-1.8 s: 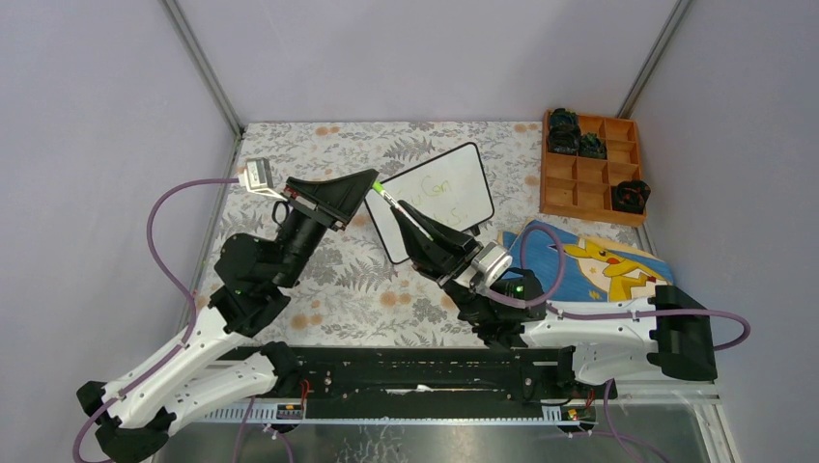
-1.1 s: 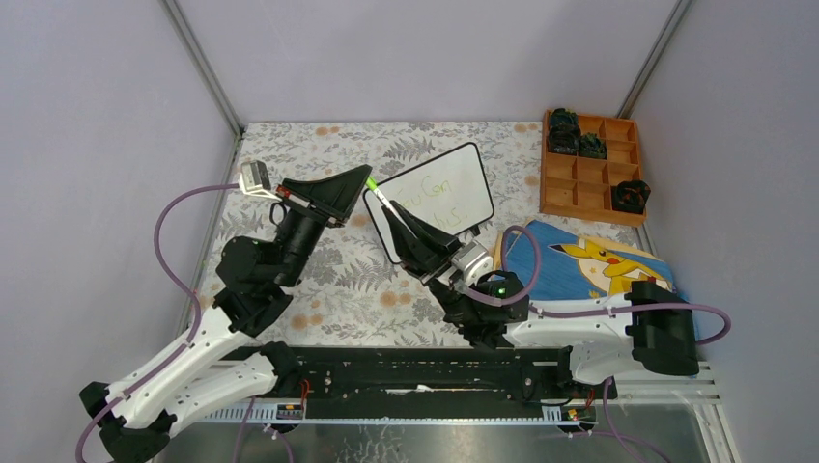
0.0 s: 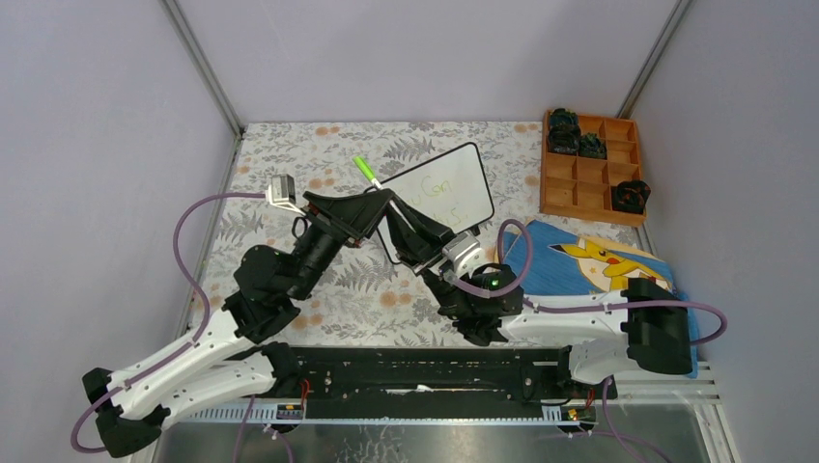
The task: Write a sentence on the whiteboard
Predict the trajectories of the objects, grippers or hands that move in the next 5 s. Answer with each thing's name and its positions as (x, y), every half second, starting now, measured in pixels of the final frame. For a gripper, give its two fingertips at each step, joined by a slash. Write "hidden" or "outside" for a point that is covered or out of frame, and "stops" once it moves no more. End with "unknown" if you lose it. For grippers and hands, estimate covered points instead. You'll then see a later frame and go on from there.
white marker with green cap: (385, 193) (389, 198) (384, 205) (381, 209) (372, 211) (371, 227) (385, 245) (391, 250) (411, 252) (426, 267) (410, 286)
robot's left gripper: (394, 197)/(392, 190) (378, 194)/(377, 190) (387, 195)/(386, 190) (388, 192)/(388, 191) (384, 193)/(384, 193) (375, 200)/(376, 201) (408, 243)/(408, 244) (411, 251)/(412, 252) (378, 230)/(399, 248) (313, 215)/(352, 219) (309, 224)/(350, 228)
robot's right gripper: (383, 194)/(387, 191) (388, 201)/(392, 197) (382, 205)/(386, 201) (377, 210)/(380, 207) (373, 227)/(389, 210) (396, 258)/(410, 230) (383, 285)/(391, 268) (385, 277)/(387, 274) (409, 273)/(409, 272) (438, 290)/(438, 289) (415, 306)/(416, 305)

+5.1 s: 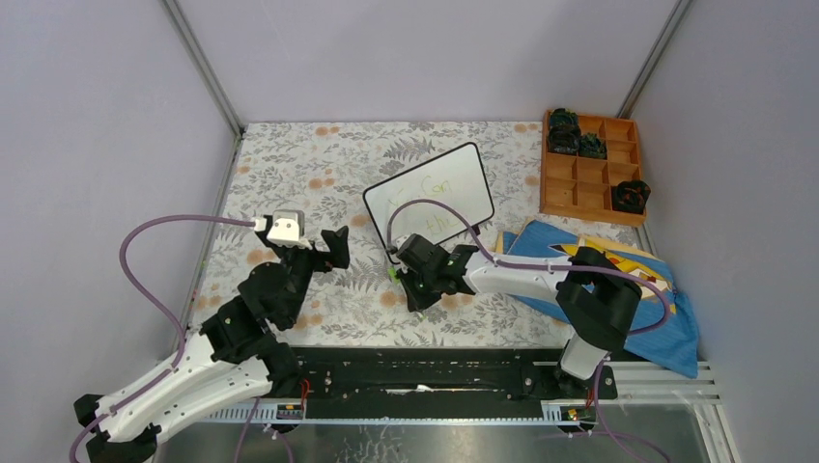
robot's right gripper: (413, 307)/(414, 307) (416, 310)/(417, 310) (420, 312)/(422, 311) (421, 312)/(424, 310) (420, 312)/(425, 309) (420, 312)/(425, 308) (420, 311)/(424, 307) (419, 311)/(424, 307) (419, 311)/(425, 306) (417, 293)/(428, 284) (449, 239)/(487, 231)

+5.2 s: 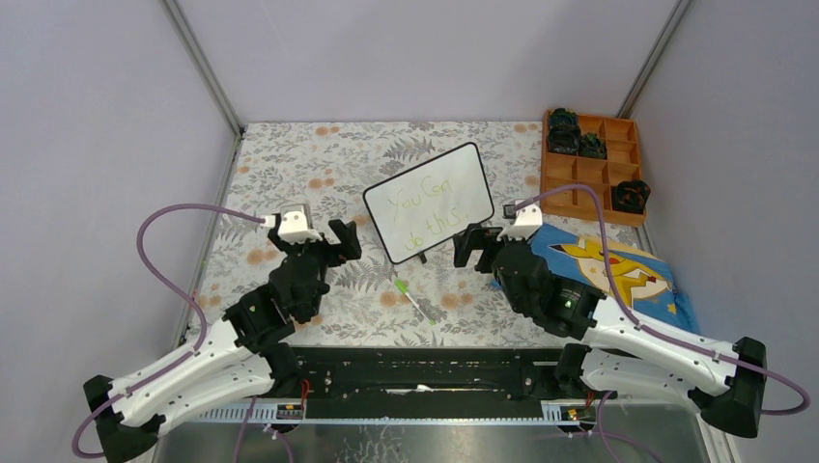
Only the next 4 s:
robot's left gripper: (315, 228)/(353, 223) (315, 238)/(347, 224) (326, 218)/(364, 211) (332, 176)/(375, 175) (309, 109)/(358, 108) (331, 126)/(379, 122) (325, 105)/(373, 100) (326, 110)/(374, 106) unknown
robot's right gripper: (456, 235)/(495, 233) (469, 235)/(508, 233) (456, 203)/(499, 201) (464, 141)/(510, 142) (487, 79)/(550, 79) (501, 118)/(552, 124) (582, 113)/(634, 126) (537, 145)/(588, 140) unknown

